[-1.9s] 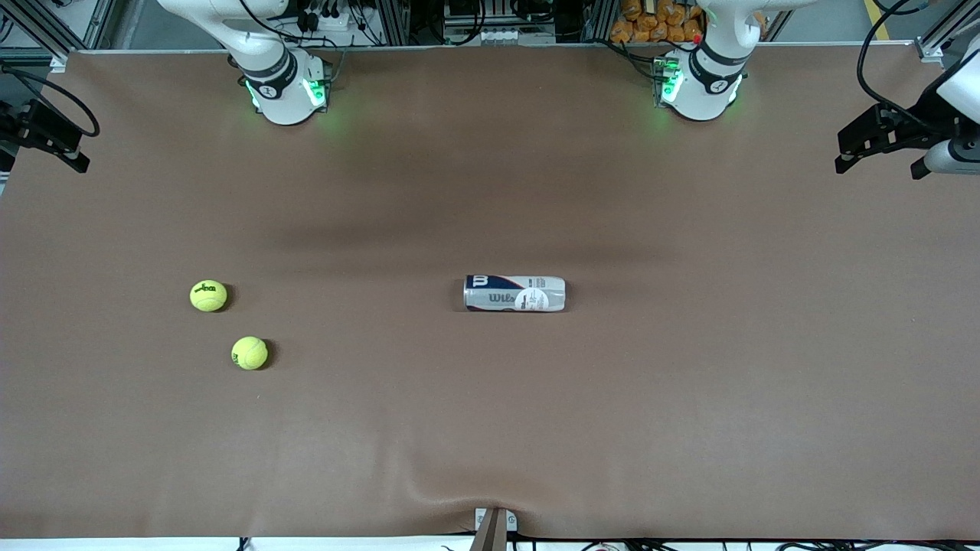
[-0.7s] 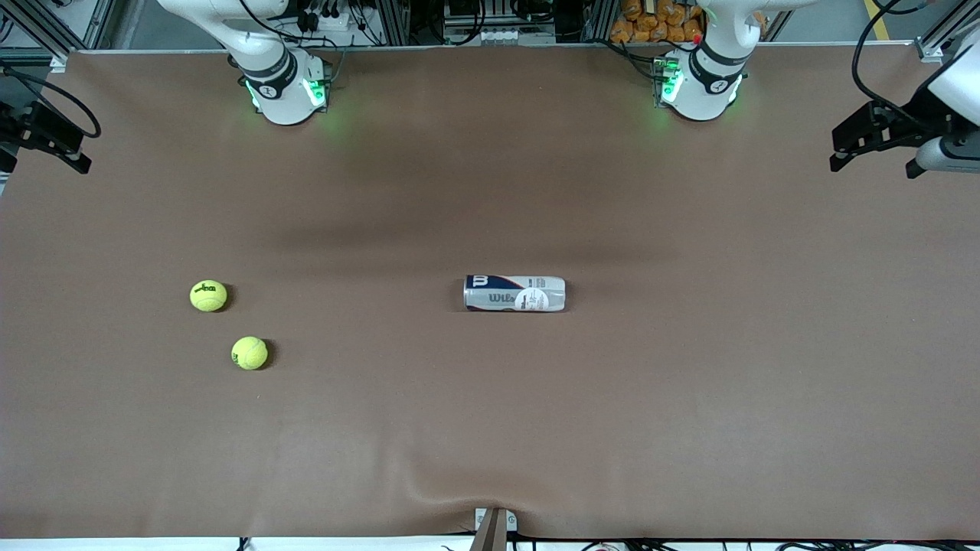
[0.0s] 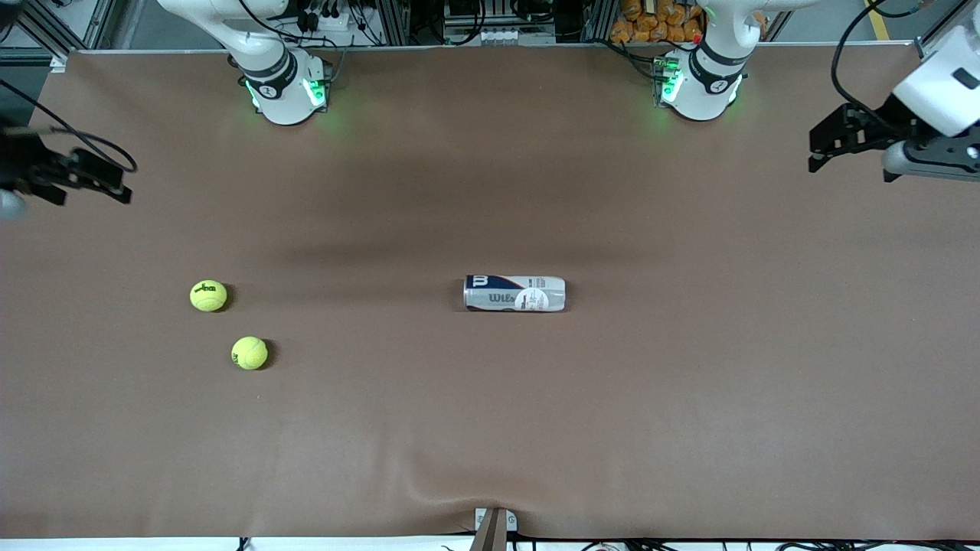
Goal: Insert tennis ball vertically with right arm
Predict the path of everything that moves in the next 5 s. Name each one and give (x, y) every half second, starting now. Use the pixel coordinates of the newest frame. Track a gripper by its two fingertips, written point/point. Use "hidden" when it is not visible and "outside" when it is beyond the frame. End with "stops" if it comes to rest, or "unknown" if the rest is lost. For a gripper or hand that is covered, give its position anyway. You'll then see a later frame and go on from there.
yellow tennis ball: (250, 354) (250, 354) (250, 354) (250, 354) (250, 354) (250, 354) (250, 354) (243, 358) (225, 359) (194, 341) (181, 329)
robot's left gripper: (813, 168)/(883, 175) (750, 178)/(815, 193) (665, 186)/(724, 210) (570, 204)/(617, 234) (532, 219)/(568, 254) (515, 229)/(540, 269) (500, 252)/(516, 292) (485, 261)/(494, 300) (485, 261)/(490, 299) (486, 269)/(489, 306) (483, 273)/(486, 310)
robot's right gripper: (66, 198)/(126, 196) (114, 255)/(168, 254) (153, 298)/(202, 297) (191, 336)/(235, 335) (216, 350)/(256, 350) (227, 352)/(267, 351) (235, 353)/(263, 352) (230, 356)/(258, 355) (211, 362)/(241, 361) (180, 349)/(214, 347) (158, 327)/(196, 324)

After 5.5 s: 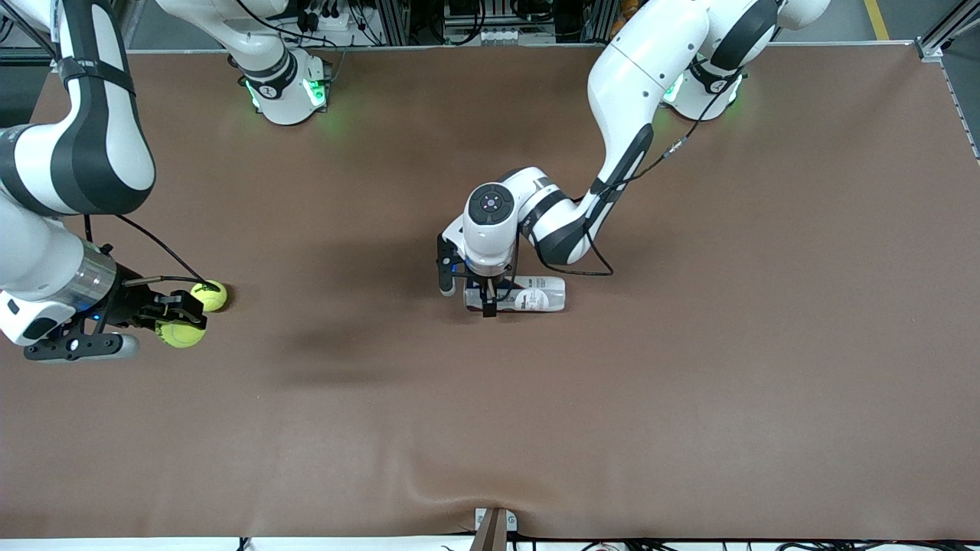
clear Wilson tennis ball can: (514, 292) (514, 292) (514, 292) (514, 292) (514, 292) (514, 292) (503, 289) (498, 286) (492, 278) (491, 275) (486, 270)
robot's left gripper: (483, 272)/(486, 309) (481, 275)/(484, 311) (483, 275)/(484, 311) (483, 275)/(485, 311) (485, 277)/(486, 312) (485, 281)/(486, 310) (471, 278)/(472, 307) (459, 279)/(464, 310) (450, 276)/(462, 306) stops

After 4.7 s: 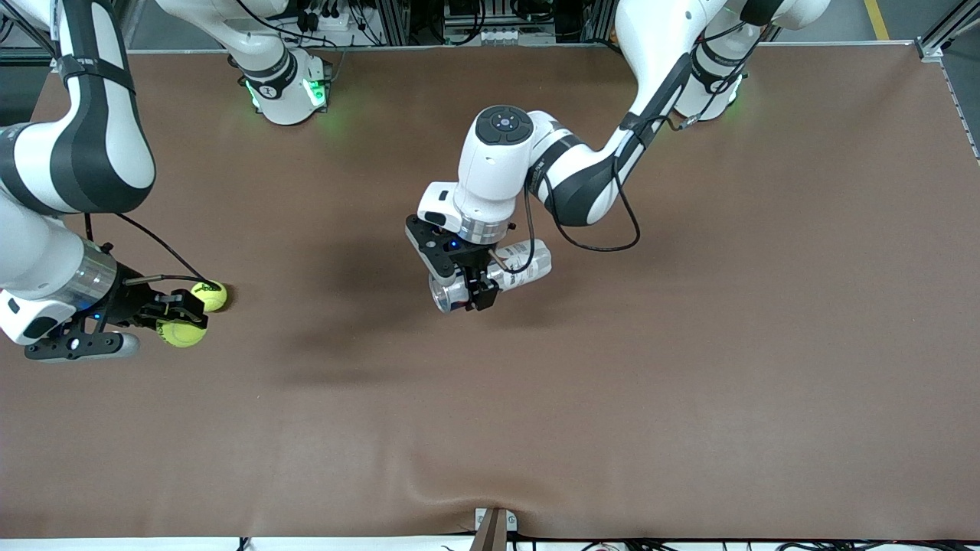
clear Wilson tennis ball can: (492, 275) (483, 266) (472, 256) (448, 239) (426, 230) (415, 230) (406, 233) (411, 237) (417, 246) (415, 255) (418, 261)
robot's left gripper: (449, 279)/(468, 308) (446, 276)/(466, 304) (431, 262)/(452, 289) (410, 250)/(436, 272) (389, 242)/(421, 256) (380, 251)/(418, 260) (381, 250)/(421, 254) (390, 254)/(430, 255) (397, 263)/(435, 264) (390, 266)/(428, 269) (393, 268)/(430, 273)

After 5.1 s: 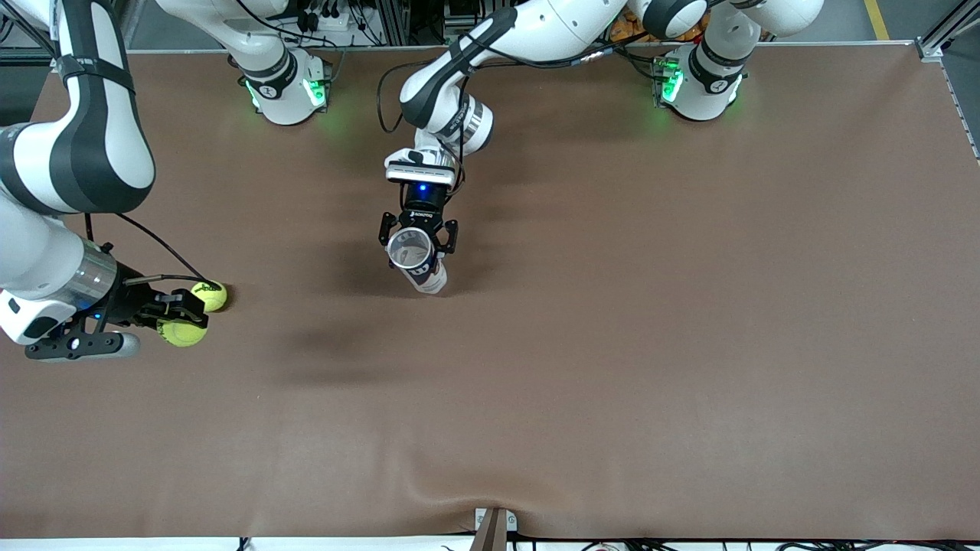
yellow tennis ball: (182, 323) (208, 318) (267, 300) (334, 275) (384, 256) (406, 251) (415, 250) (424, 264) (432, 280) stops
robot's right gripper: (167, 326)/(203, 322) (190, 322)/(225, 320) (248, 299)/(283, 301) (325, 269)/(359, 275) (372, 247)/(406, 255) (391, 244)/(423, 252) (402, 245)/(433, 253) (400, 245)/(432, 254) (392, 243)/(437, 255) (349, 257)/(396, 268) (249, 276)/(299, 280)

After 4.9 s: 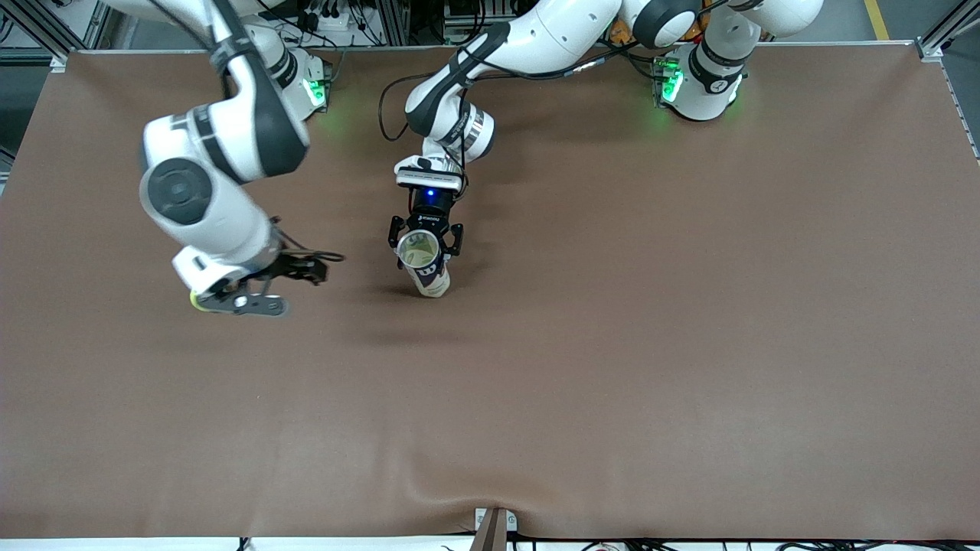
yellow tennis ball: (208, 295) (208, 295) (208, 295) (209, 295) (212, 295) (214, 295) (231, 290) (288, 270) (346, 250) (393, 235) (406, 241)
robot's right gripper: (263, 275)/(313, 279) (176, 290)/(224, 287) (158, 291)/(198, 287) (180, 300)/(216, 298) (187, 299)/(214, 297) (198, 296)/(221, 294) (208, 301)/(233, 300) (269, 281)/(296, 284) (328, 252)/(357, 258) (381, 232)/(411, 237) (397, 237)/(426, 243)

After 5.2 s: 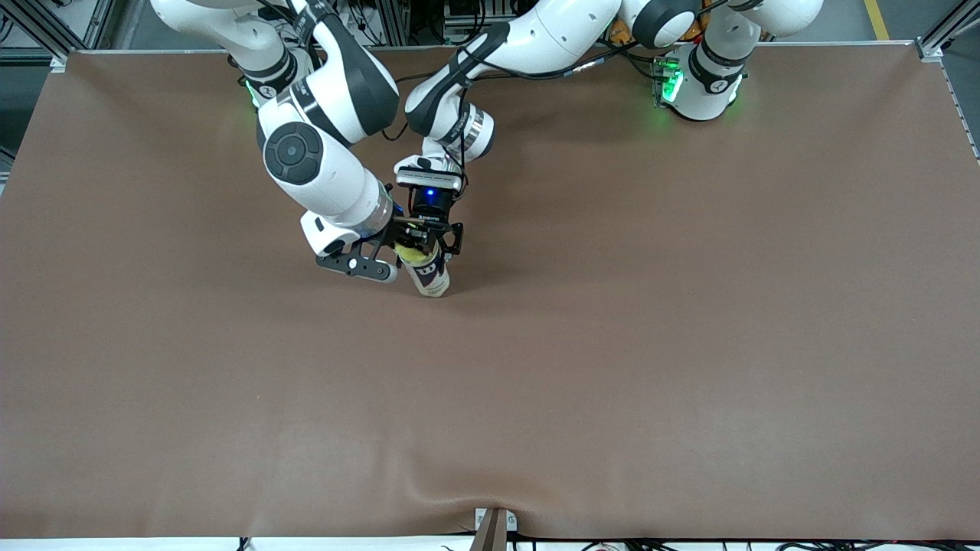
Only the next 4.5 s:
yellow tennis ball: (412, 243) (413, 246) (415, 248) (418, 248) (422, 255) stops
robot's right gripper: (396, 242)/(426, 248) (395, 247)/(425, 253) (386, 245)/(430, 253) (386, 250)/(418, 256) (382, 253)/(413, 258) (370, 254)/(414, 262) (282, 255)/(330, 265) (174, 248)/(229, 256) (94, 228)/(153, 233) (54, 222)/(115, 225)

